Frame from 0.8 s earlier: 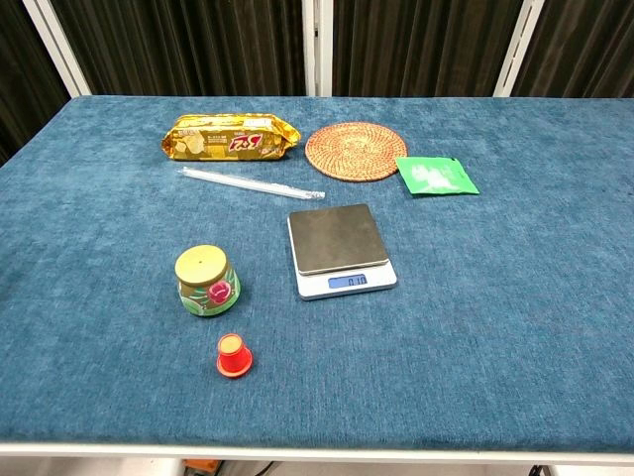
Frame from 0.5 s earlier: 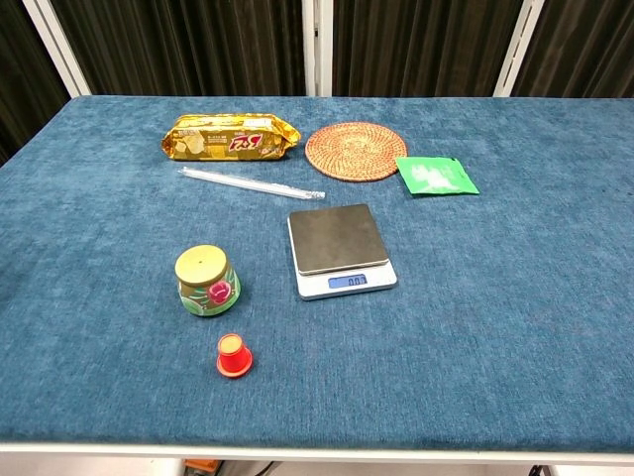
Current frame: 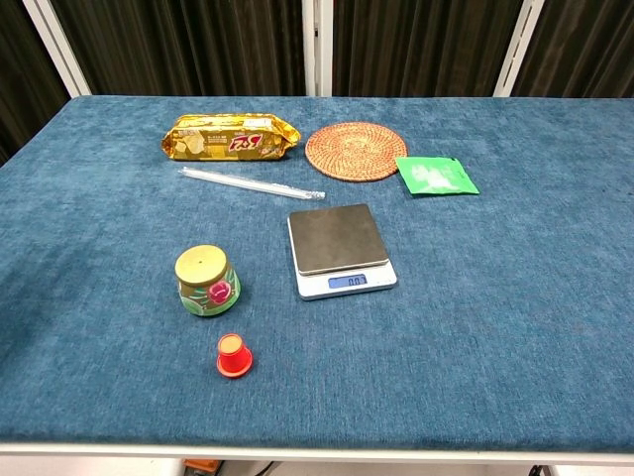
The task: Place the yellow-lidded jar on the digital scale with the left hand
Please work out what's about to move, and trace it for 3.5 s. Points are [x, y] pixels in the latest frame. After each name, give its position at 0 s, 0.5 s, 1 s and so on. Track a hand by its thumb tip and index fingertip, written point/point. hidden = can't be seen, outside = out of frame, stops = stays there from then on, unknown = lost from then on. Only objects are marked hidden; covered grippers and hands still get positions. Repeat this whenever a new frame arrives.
yellow-lidded jar: [207, 282] [207, 282] [207, 282] [206, 283] [218, 267] [286, 224] [345, 223] [360, 214]
left robot hand: outside [48, 326]/[111, 191] [114, 331]/[179, 214] [173, 330]/[231, 239] [207, 300]/[239, 239] [273, 256]/[303, 196] [328, 256]/[363, 196] [292, 224]/[342, 135]

